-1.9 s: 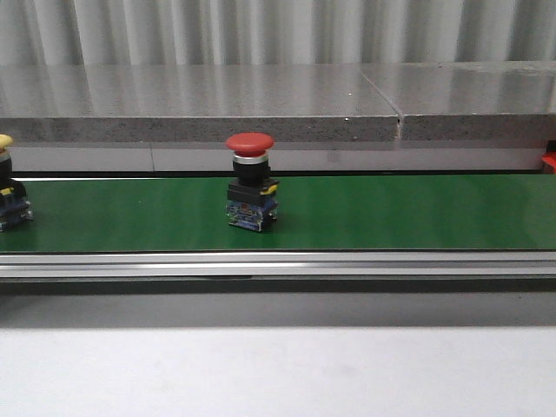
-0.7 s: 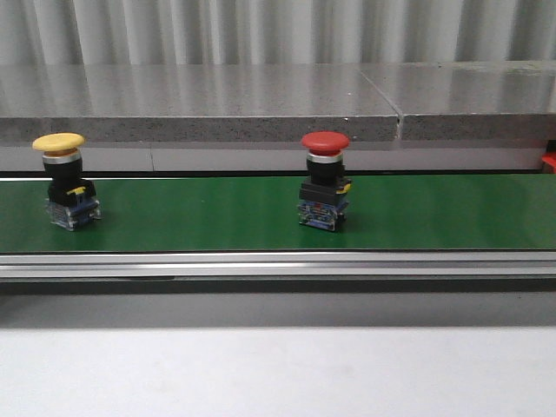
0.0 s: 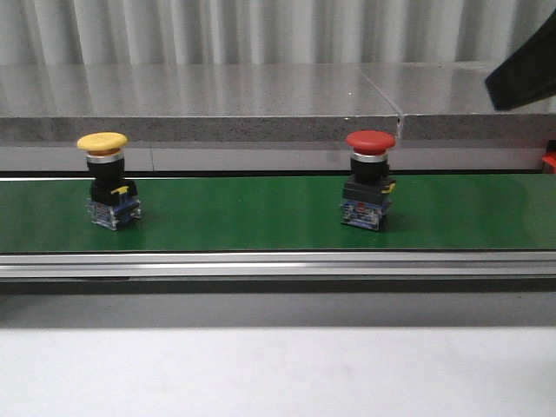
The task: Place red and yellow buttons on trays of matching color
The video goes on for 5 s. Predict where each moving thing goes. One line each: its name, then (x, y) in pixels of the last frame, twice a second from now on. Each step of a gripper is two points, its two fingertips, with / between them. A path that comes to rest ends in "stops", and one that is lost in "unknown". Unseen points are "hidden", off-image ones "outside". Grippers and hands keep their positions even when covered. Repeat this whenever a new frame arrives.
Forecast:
red mushroom push button: (369, 180) (400, 180) (425, 170) hidden hidden hidden hidden hidden hidden hidden hidden
yellow mushroom push button: (110, 181) (141, 181) (171, 180) (202, 180) (233, 180) (264, 180) (294, 179) (323, 179) (353, 179) (382, 178) (407, 178)
robot's right gripper: (520, 97)/outside (431, 169)/(477, 163) (420, 167)/(444, 164) (520, 34)/(546, 37) outside outside outside outside outside (501, 121)/(541, 122) (423, 162)/(465, 157)

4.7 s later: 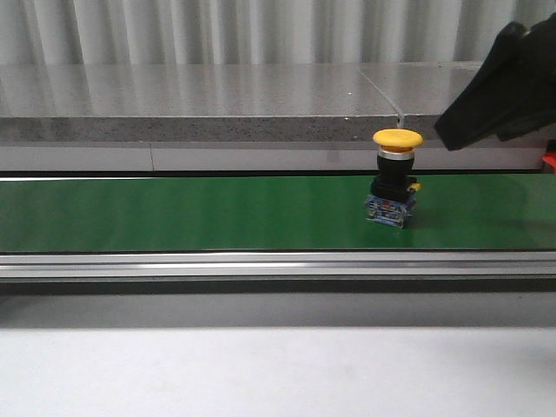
yellow mushroom push button: (394, 178) (415, 177) (437, 176) (552, 85) hidden hidden hidden hidden hidden hidden hidden
robot's right gripper: (466, 142)/(506, 138) (412, 164)/(454, 160) (417, 162)/(441, 164) outside outside stops

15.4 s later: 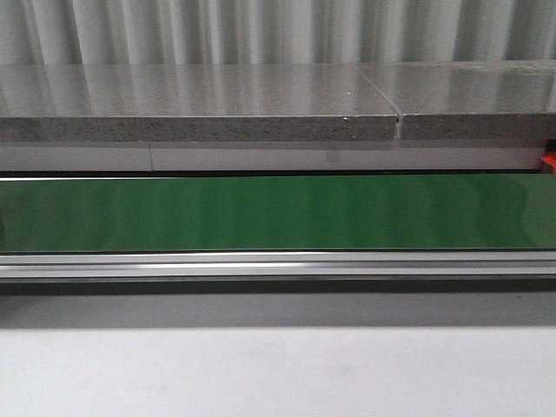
red mushroom push button: hidden (2, 182) (15, 177) (47, 177) (78, 176) (107, 175) (135, 175) (162, 175) (189, 175) (216, 175) (246, 175)

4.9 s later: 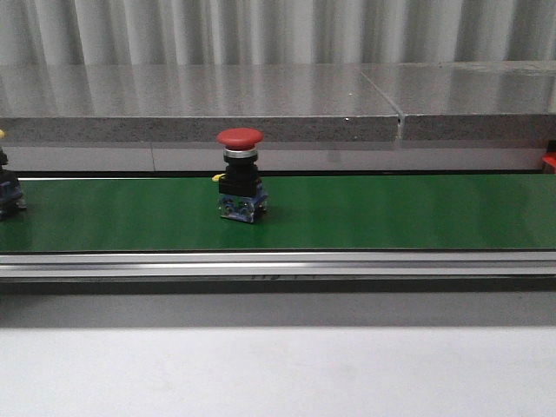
red mushroom push button: (241, 175) (269, 175) (299, 175) (329, 175) (358, 174) (387, 174) (433, 152) (516, 67) hidden hidden hidden
yellow mushroom push button: (0, 176) (19, 175) (45, 174) (73, 174) (101, 173) (130, 173) (159, 172) (188, 172) (219, 171) (247, 171) (276, 171)
robot's right gripper: outside outside outside outside (530, 50)/outside (411, 156)/(456, 153) (396, 177)/(421, 174) (554, 43)/outside outside outside outside

